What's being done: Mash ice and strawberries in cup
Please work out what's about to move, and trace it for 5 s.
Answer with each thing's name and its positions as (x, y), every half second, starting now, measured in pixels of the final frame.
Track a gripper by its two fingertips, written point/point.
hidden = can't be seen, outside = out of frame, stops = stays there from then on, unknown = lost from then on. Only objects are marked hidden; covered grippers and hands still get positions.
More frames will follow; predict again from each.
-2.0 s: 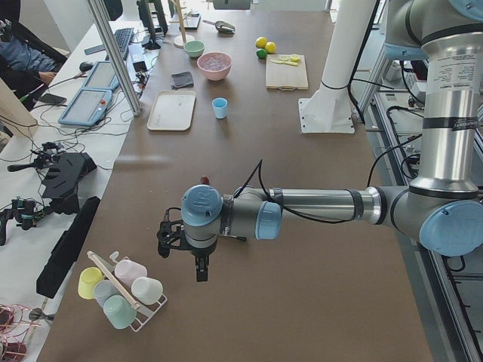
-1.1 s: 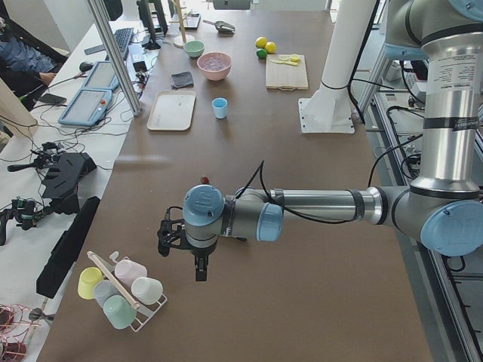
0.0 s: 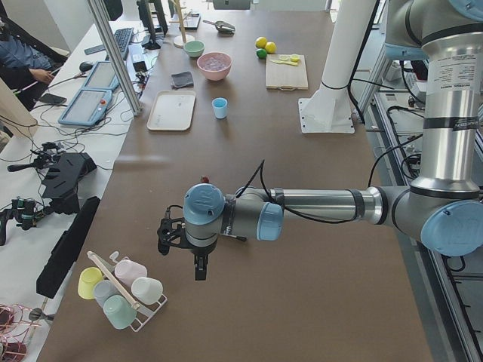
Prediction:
robot's right gripper: (227, 7)/(227, 2) (228, 5)/outside (228, 4)/outside (227, 3)/outside (223, 14)/(221, 7) (221, 29)/(217, 22) (224, 50)/(220, 41) (222, 61)/(217, 53) (219, 67)/(214, 57) (217, 69)/(213, 62) (217, 69)/(214, 62)

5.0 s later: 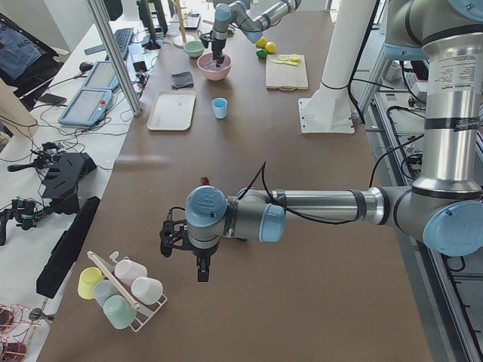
clear ice cube: (217, 65) (217, 65) (214, 64) (208, 62) (211, 78) (214, 95) hidden hidden hidden hidden hidden
robot's right gripper: (217, 69)/(214, 62) (217, 68)/(215, 64) (216, 67)/(215, 64) (208, 64)/(207, 62) (211, 76)/(210, 73) (213, 99)/(213, 96) (213, 102)/(212, 98) (212, 91)/(210, 81) (211, 70)/(210, 61) (215, 69)/(213, 60) (214, 73)/(213, 65)

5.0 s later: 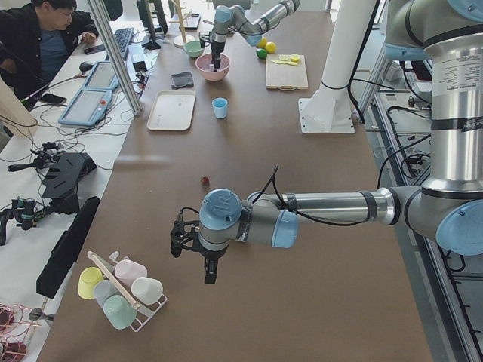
robot's right gripper: (214, 74)/(213, 66) (214, 75)/(213, 68) (215, 73)/(213, 68) (215, 73)/(214, 69) (213, 68)/(213, 68) (212, 63)/(212, 63) (217, 72)/(216, 67) stops

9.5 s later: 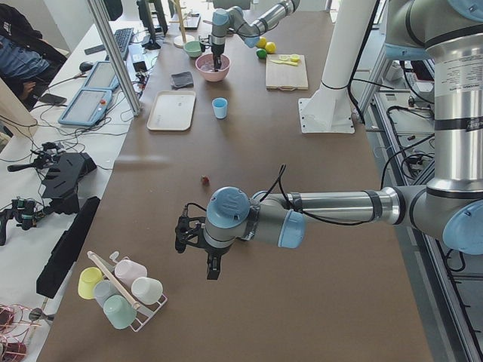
clear ice cube: (216, 70) (216, 78) (216, 86) (217, 94) (220, 100) hidden hidden hidden hidden hidden hidden
robot's right gripper: (216, 74)/(215, 71) (212, 70)/(212, 67) (211, 79)/(210, 77) (217, 96)/(216, 93) (219, 99)/(218, 96) (220, 100)/(218, 90) (215, 82)/(213, 73) (219, 71)/(216, 62) (223, 71)/(220, 63) stops

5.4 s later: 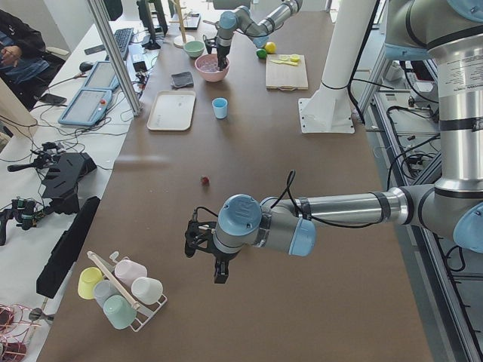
robot's right gripper: (220, 73)/(219, 69) (220, 73)/(219, 69) (220, 72)/(219, 70) (217, 69)/(217, 69) (216, 70)/(214, 63) (215, 69)/(212, 59) (215, 70)/(212, 61) stops

